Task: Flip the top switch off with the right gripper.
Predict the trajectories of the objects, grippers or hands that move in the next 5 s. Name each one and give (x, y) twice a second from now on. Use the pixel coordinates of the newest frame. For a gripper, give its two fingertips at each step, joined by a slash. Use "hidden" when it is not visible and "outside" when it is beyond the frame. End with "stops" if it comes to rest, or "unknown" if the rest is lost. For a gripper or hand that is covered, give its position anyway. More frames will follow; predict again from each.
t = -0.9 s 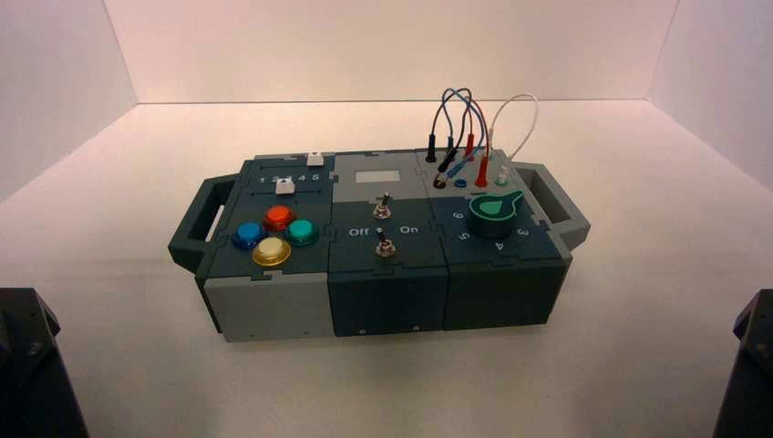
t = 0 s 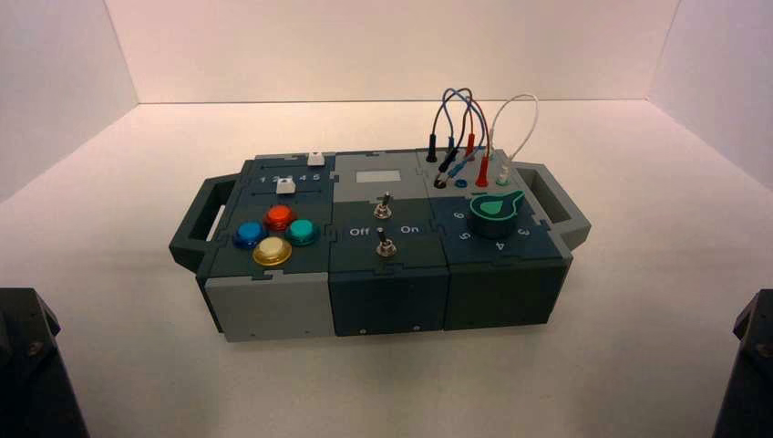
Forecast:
left gripper: outside (161, 28)/(167, 23) (198, 121)/(204, 116) (217, 212)/(223, 208) (216, 224)/(222, 220) (216, 221)/(223, 218) (223, 215)/(230, 213) stops
right gripper: outside outside (546, 28)/(552, 33) (496, 83)/(502, 87) (469, 129)/(475, 132) (432, 159)/(438, 161) (425, 194)/(431, 195) (408, 205)/(414, 207) (402, 205)/(407, 206) (395, 206)/(400, 207) (379, 213)/(385, 214)

